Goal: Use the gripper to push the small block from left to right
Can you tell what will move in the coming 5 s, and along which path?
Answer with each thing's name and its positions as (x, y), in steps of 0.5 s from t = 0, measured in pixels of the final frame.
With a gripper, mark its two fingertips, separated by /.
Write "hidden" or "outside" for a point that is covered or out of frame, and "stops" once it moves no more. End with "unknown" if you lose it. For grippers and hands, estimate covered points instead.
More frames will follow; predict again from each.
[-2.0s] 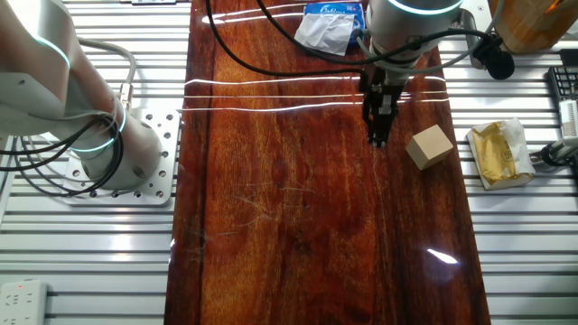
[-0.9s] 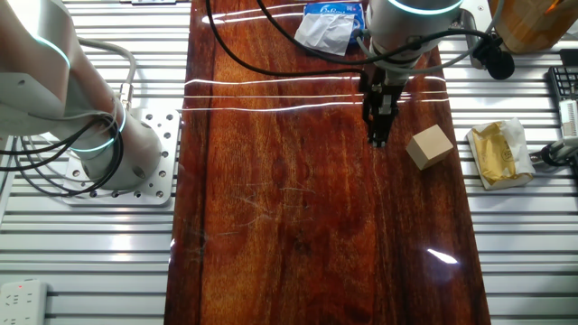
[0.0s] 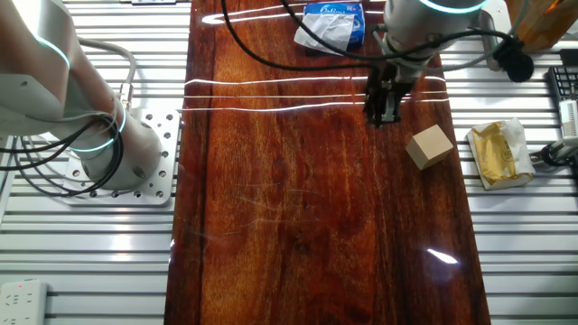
gripper: (367, 114)/(367, 125) (367, 117)/(367, 117) (381, 121)/(381, 121) (424, 127)/(424, 127) (463, 125)/(463, 125) (459, 131)/(459, 131) (459, 141)/(459, 141) (472, 139)/(472, 139) (467, 145)/(467, 145) (467, 145)/(467, 145) (464, 140)/(464, 140)

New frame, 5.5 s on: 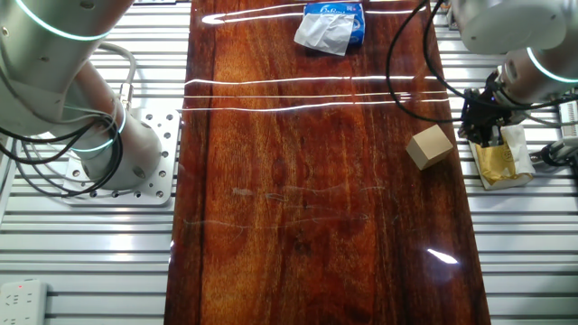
small wooden block: (429, 147) (429, 147) (429, 148) (425, 149) (421, 152) (419, 153) (416, 153) stops
gripper: (461, 139)/(461, 139) (453, 146)/(453, 146) (449, 148)/(449, 148) (444, 152)/(444, 152) (440, 161)/(440, 161) (437, 164)/(437, 164) (435, 165)/(435, 165) (434, 166)/(434, 166) (435, 156)/(435, 156) (433, 154)/(433, 154) (429, 158)/(429, 158)

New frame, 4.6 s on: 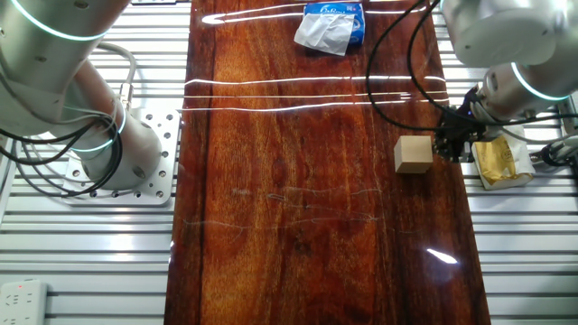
small wooden block: (414, 154) (412, 154) (401, 155) (390, 156) (368, 157) (345, 158) (329, 157) (314, 157) (305, 157) (298, 157) (297, 157)
gripper: (433, 154)/(433, 154) (429, 158)/(429, 158) (419, 160)/(419, 160) (408, 162)/(408, 162) (381, 163)/(381, 163) (361, 164)/(361, 164) (345, 163)/(345, 163) (332, 160)/(332, 160) (323, 158)/(323, 158) (316, 157)/(316, 157) (317, 155)/(317, 155)

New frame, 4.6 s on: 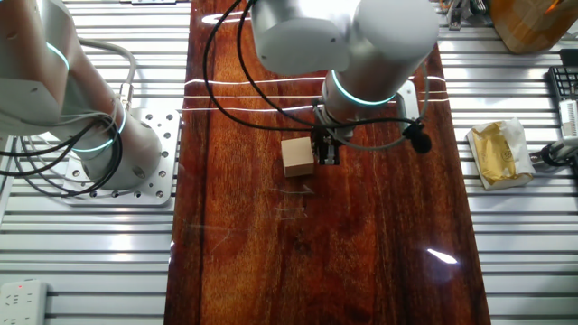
gripper: (317, 156)/(317, 156) (317, 155)/(317, 155) (318, 155)/(318, 155) (314, 155)/(314, 155) (306, 154)/(306, 154) (306, 154)/(306, 154) (330, 156)/(330, 156) (367, 146)/(367, 146) (376, 126)/(376, 126) (376, 122)/(376, 122) (383, 120)/(383, 120)

